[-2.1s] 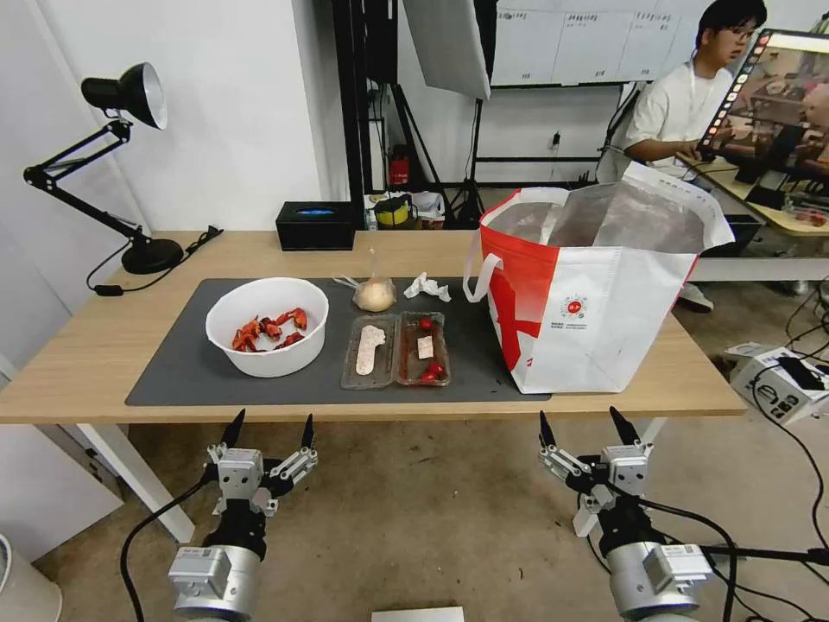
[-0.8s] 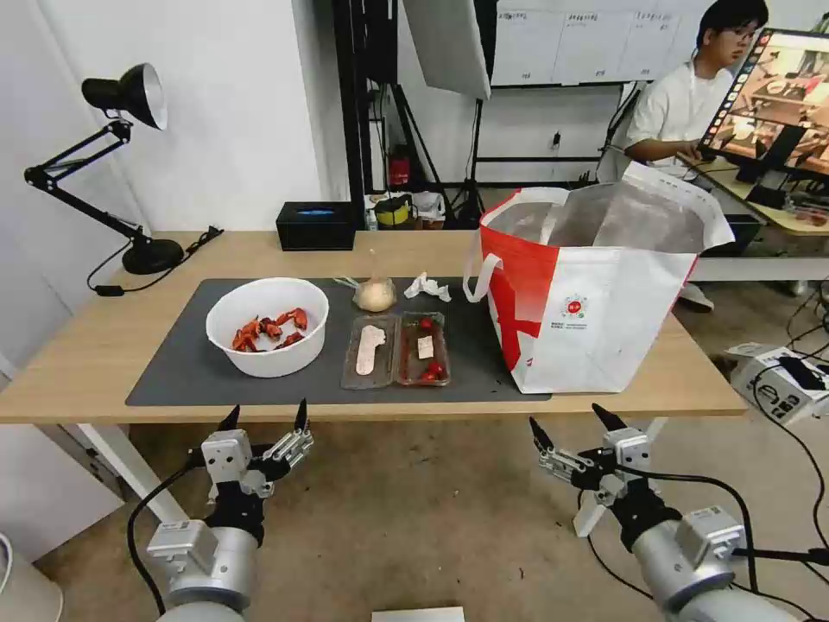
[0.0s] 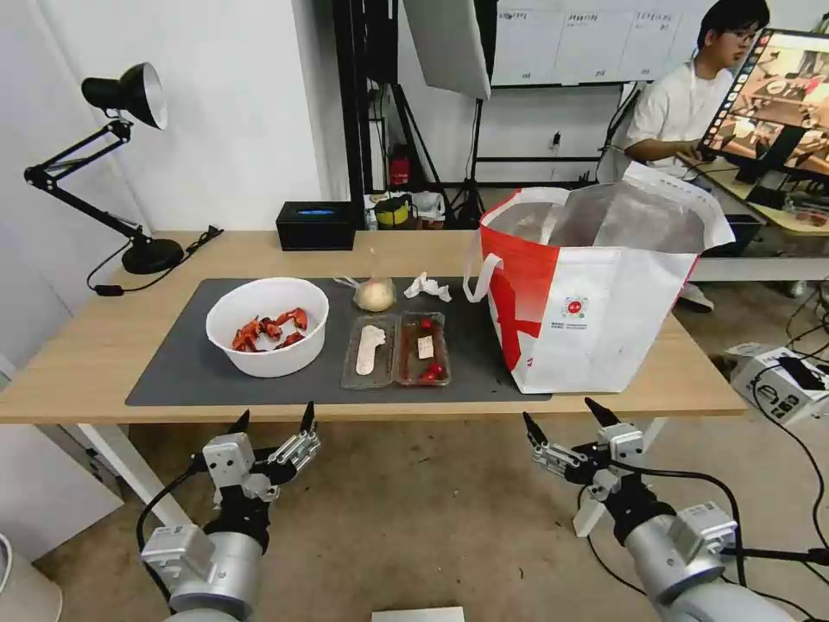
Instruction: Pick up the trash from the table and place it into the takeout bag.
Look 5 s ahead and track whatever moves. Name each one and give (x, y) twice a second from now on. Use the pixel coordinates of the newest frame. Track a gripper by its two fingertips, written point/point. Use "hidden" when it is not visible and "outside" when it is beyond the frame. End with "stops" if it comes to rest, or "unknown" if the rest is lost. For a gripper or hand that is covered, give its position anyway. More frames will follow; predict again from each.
clear plastic clamshell box: (396, 350) (396, 350) (396, 350) (396, 350) (396, 350) (396, 350) (396, 350) (396, 350) (397, 347) (402, 341) (413, 338)
robot's left gripper: (246, 416)/(312, 405) (286, 417)/(325, 380) (321, 403)/(347, 360) (347, 392)/(373, 351) (371, 400)/(399, 360) (380, 399)/(408, 359) (390, 397)/(416, 356) (381, 392)/(406, 351) (378, 383)/(400, 341) (369, 357)/(388, 314) (377, 346)/(396, 302)
robot's right gripper: (589, 403)/(526, 417) (580, 406)/(518, 420) (572, 408)/(511, 421) (575, 411)/(514, 424) (575, 418)/(515, 430) stops

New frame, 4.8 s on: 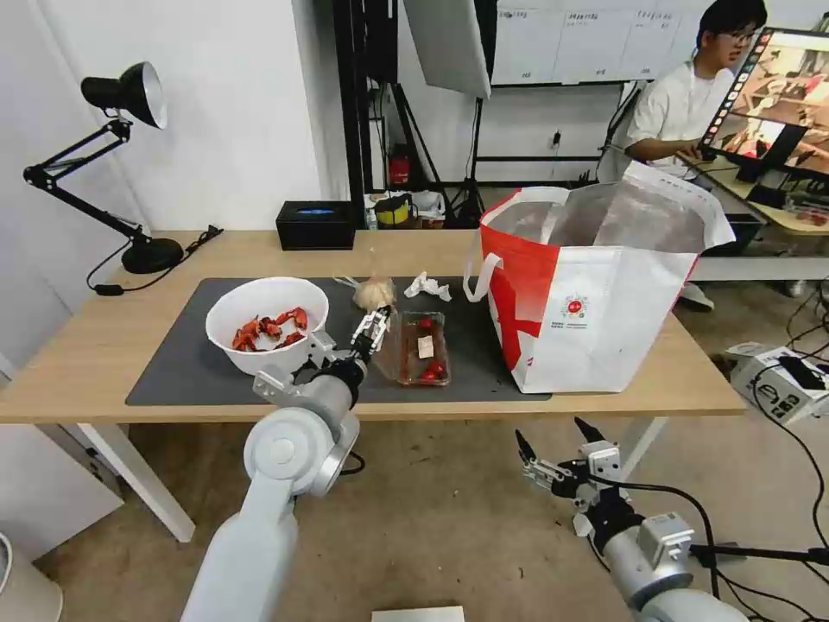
clear plastic clamshell box: (408, 338) (421, 337) (423, 342) stops
robot's left gripper: (372, 350)/(390, 306) (398, 345)/(420, 303) (417, 325)/(456, 301) (423, 323)/(448, 333) (429, 344)/(429, 344) (420, 355)/(421, 355) stops
robot's right gripper: (578, 422)/(518, 434) (583, 422)/(523, 434) (594, 418)/(532, 429) (587, 404)/(530, 406) (551, 387)/(511, 373) (503, 368)/(472, 345) (485, 344)/(454, 319) (469, 342)/(435, 317) (451, 347)/(415, 324) (440, 343)/(404, 321) (433, 348)/(396, 326)

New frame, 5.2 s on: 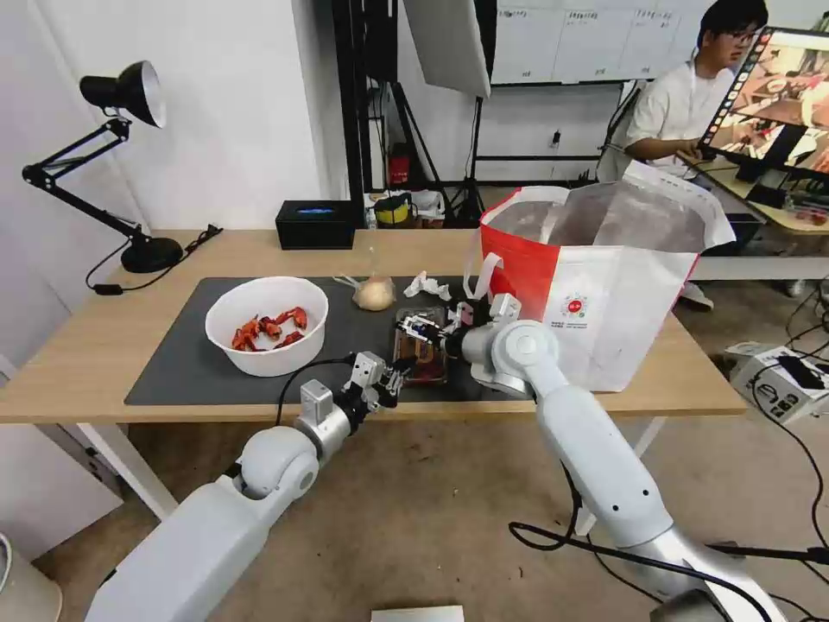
clear plastic clamshell box: (420, 346) (417, 346) (414, 347) (412, 348) (410, 346) (404, 328) (416, 252) (488, 194) (586, 168) (563, 200) (560, 205)
robot's left gripper: (416, 357)/(416, 357) (415, 360)/(415, 360) (417, 358)/(417, 358) (404, 357)/(404, 357) (376, 353)/(376, 353) (329, 368)/(345, 373) (286, 373)/(332, 385) (272, 375)/(325, 388) (284, 376)/(337, 388) (285, 375)/(338, 387) (293, 379)/(345, 391)
robot's right gripper: (433, 348)/(397, 327) (429, 349)/(401, 331) (420, 348)/(411, 343) (412, 345)/(411, 345) (413, 343)/(413, 343) (403, 318)/(403, 317) (403, 242)/(403, 242) (521, 138)/(521, 138) (596, 155)/(596, 155) (571, 187)/(571, 187) (565, 197)/(565, 197)

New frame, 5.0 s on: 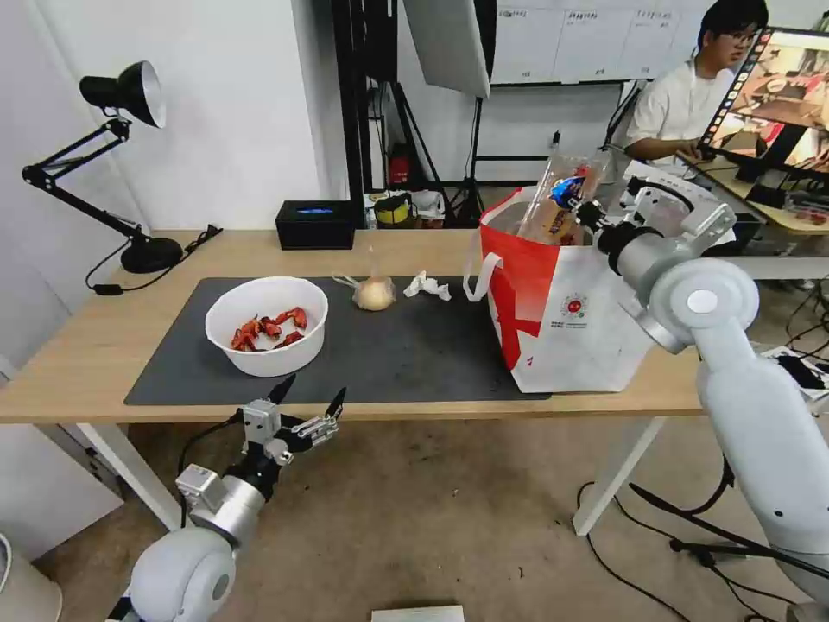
robot's left gripper: (293, 379)/(345, 391) (296, 379)/(349, 392) (294, 377)/(347, 391) (294, 377)/(347, 391) (289, 371)/(342, 384) (271, 369)/(326, 381) (267, 382)/(322, 393) (251, 402)/(305, 412) (237, 413)/(293, 421) (241, 415)/(297, 423) (243, 410)/(298, 419)
robot's right gripper: (565, 197)/(565, 197) (563, 210)/(556, 202) (570, 222)/(544, 196) (569, 221)/(537, 187) (539, 185)/(503, 162) (493, 267)/(445, 284) (516, 363)/(466, 381) (538, 408)/(485, 417) (531, 421)/(478, 430) (522, 405)/(470, 415) (489, 357)/(438, 369)

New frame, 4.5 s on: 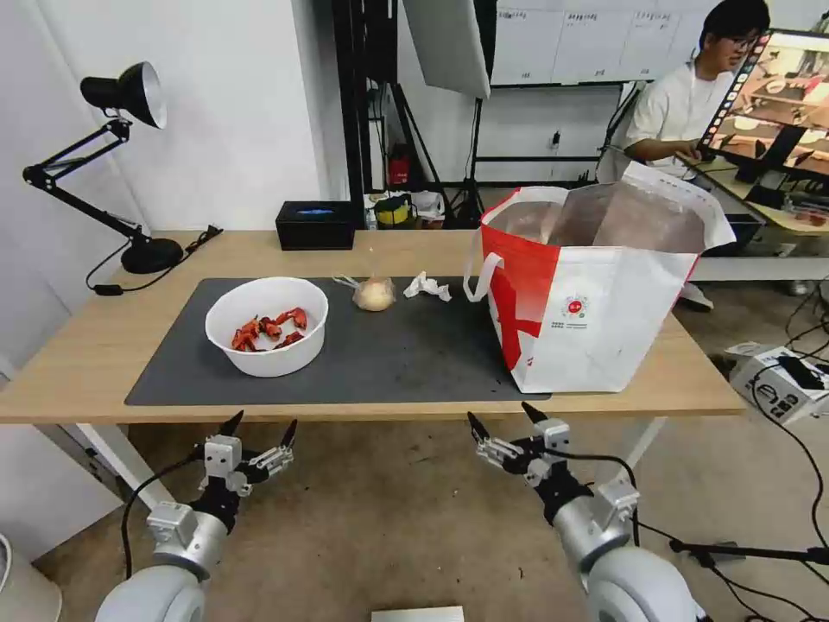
robot's left gripper: (241, 415)/(297, 423) (243, 410)/(298, 419) (245, 410)/(299, 418) (242, 410)/(296, 418) (241, 409)/(295, 417) (239, 411)/(293, 419) (238, 411)/(293, 418) (237, 405)/(292, 413) (237, 396)/(293, 404) stops
robot's right gripper: (522, 405)/(470, 415) (489, 357)/(438, 369) (457, 325)/(407, 333) (445, 295)/(396, 297) (437, 288)/(388, 286) (438, 284)/(390, 280) (447, 270)/(400, 267) (446, 273)/(401, 270) (451, 271)/(407, 270) (455, 272)/(411, 271) (456, 278)/(413, 279)

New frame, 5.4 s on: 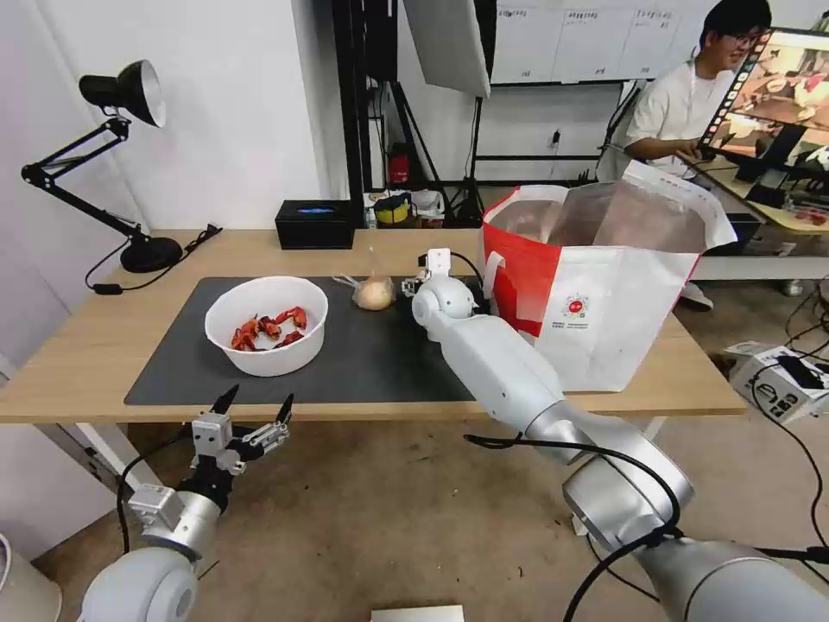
crumpled white tissue: (427, 288) (428, 288) (430, 287) (431, 287) (432, 282) (438, 255) (430, 252) (441, 240) (490, 171) (541, 166) (564, 178)
robot's right gripper: (455, 280)/(413, 282) (456, 282)/(416, 284) (444, 285)/(427, 286) (433, 286)/(433, 286) (434, 284)/(434, 284) (442, 255)/(442, 255) (435, 251)/(434, 251) (424, 265)/(424, 265) (494, 173)/(494, 173) (556, 175)/(556, 175) (585, 184)/(556, 183)

